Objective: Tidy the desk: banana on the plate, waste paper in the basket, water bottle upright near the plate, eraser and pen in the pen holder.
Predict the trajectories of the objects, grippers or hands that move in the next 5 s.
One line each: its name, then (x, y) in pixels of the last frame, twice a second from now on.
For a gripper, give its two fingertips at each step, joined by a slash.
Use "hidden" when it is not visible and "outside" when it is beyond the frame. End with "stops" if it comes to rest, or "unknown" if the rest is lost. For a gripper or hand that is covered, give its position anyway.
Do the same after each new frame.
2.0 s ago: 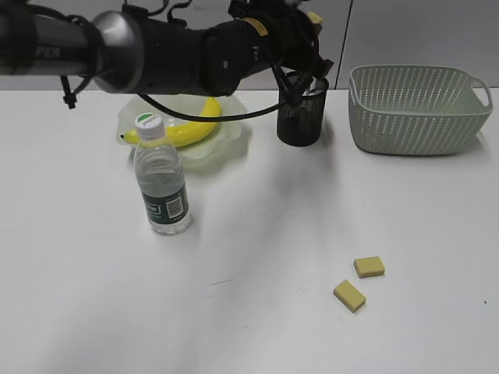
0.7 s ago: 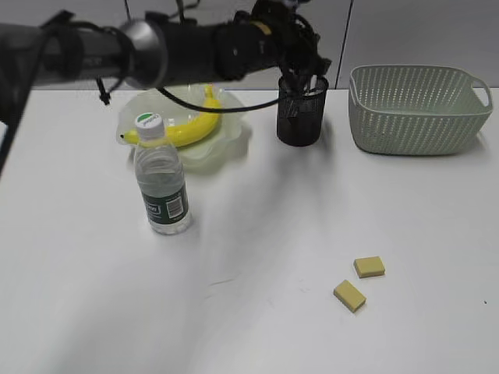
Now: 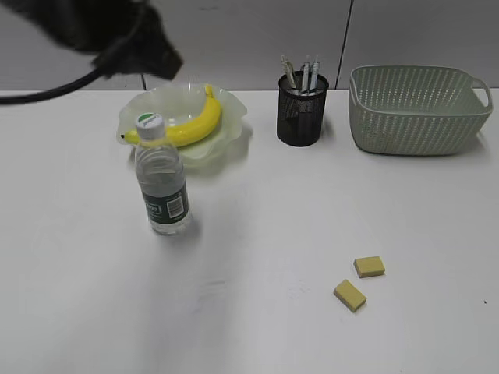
yellow eraser: (369, 266) (369, 266) (369, 266) (369, 266) (369, 266) (369, 266) (369, 266) (369, 266) hidden hidden (302, 91)
robot's left gripper: (155, 62)/(170, 71) outside outside stops
robot's right gripper: outside outside outside outside (449, 201)/(479, 181) (398, 275)/(407, 246) (374, 264)/(376, 234) (362, 278)/(361, 263) (315, 80)/(326, 71) (298, 55)/(310, 51) (304, 69)/(331, 60)

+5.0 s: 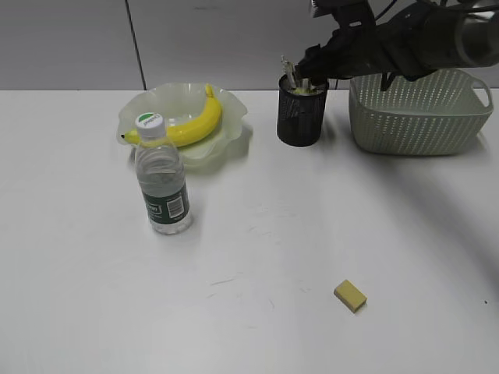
yellow eraser: (349, 295) (349, 295) (349, 295) (349, 295) (349, 295) (349, 295) (349, 295) hidden hidden hidden (321, 14)
robot's left gripper: outside outside outside outside (58, 22)/(77, 30) (344, 194)/(371, 226) (350, 240)/(381, 279) (340, 271)/(370, 309) (349, 268)/(364, 288) (319, 36)/(339, 45) (323, 4)/(343, 11)
robot's right gripper: (305, 69)/(330, 61) (320, 44)/(349, 34) outside outside stops

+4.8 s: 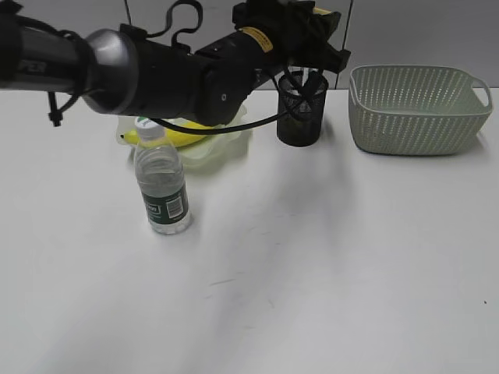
robot's left gripper: (315, 14)/(335, 22) (303, 27)/(321, 32) (296, 38)/(315, 44) (291, 42)/(318, 50) (285, 1)/(306, 10) (112, 32)/(134, 41) outside stops

